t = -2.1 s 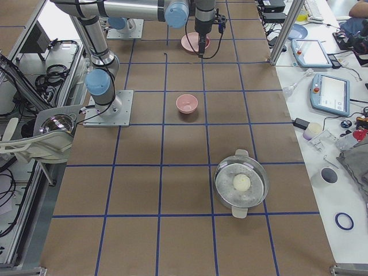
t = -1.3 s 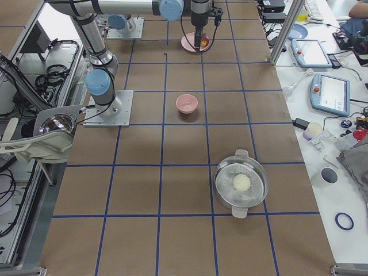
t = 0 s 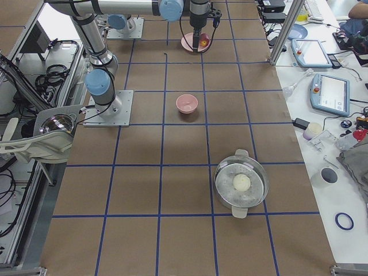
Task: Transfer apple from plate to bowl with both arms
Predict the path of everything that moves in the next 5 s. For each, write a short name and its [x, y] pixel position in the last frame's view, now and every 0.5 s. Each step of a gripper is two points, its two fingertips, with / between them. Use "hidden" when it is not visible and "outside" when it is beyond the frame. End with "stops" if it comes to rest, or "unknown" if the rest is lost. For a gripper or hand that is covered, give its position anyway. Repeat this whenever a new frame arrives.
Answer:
red-yellow apple: [204, 40] hidden hidden hidden hidden [204, 40] [204, 40] [204, 40] [204, 39] [204, 32] [204, 27]
small pink bowl: [187, 104] [187, 104] [187, 104] [187, 104] [187, 104] [187, 104] [186, 104] [186, 104] [186, 101] [185, 85] [185, 76]
robot's left gripper: outside outside outside [205, 1]/[205, 8] [207, 20]/[207, 27] [207, 30]/[207, 38] [206, 35]/[206, 43] [206, 38]/[206, 44] [208, 34]/[208, 40] [209, 29]/[209, 35] [206, 25]/[206, 31]
robot's right gripper: [198, 40]/[196, 52] [195, 41]/[193, 53] [197, 43]/[195, 54] [200, 61]/[198, 73] [196, 89]/[197, 103] [188, 102]/[188, 116] [183, 106]/[183, 119] [183, 112]/[183, 115] [188, 109]/[188, 110] [186, 87]/[186, 88] [182, 81]/[182, 81]

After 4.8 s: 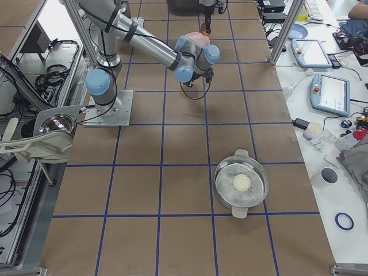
red-yellow apple: [205, 29] [204, 25] hidden hidden hidden [184, 60] [184, 67] [185, 71] [185, 73] stops
robot's left gripper: [208, 27]/[208, 33] [206, 24]/[206, 30] [206, 23]/[206, 29] [203, 30]/[203, 36] [193, 46]/[195, 52] [187, 56]/[189, 63] [188, 64]/[190, 71] [187, 68]/[189, 74] [187, 70]/[189, 77] [187, 70]/[189, 77] [188, 64]/[190, 73]
robot's right gripper: [183, 81]/[183, 82] [182, 82]/[182, 83] [186, 79]/[185, 88] [191, 67]/[190, 80] [187, 62]/[188, 76] [183, 55]/[184, 69] [181, 52]/[182, 66] stops

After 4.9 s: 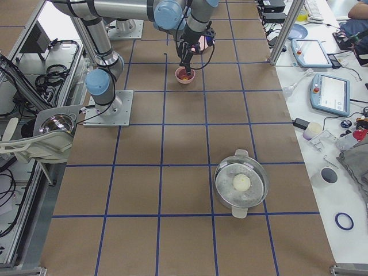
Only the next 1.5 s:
robot's left gripper: [187, 66]/[190, 75] [192, 49]/[194, 58] [200, 18]/[200, 26] outside
robot's right gripper: [179, 52]/[181, 66] [185, 51]/[187, 65] [198, 45]/[200, 58] [202, 45]/[203, 57]

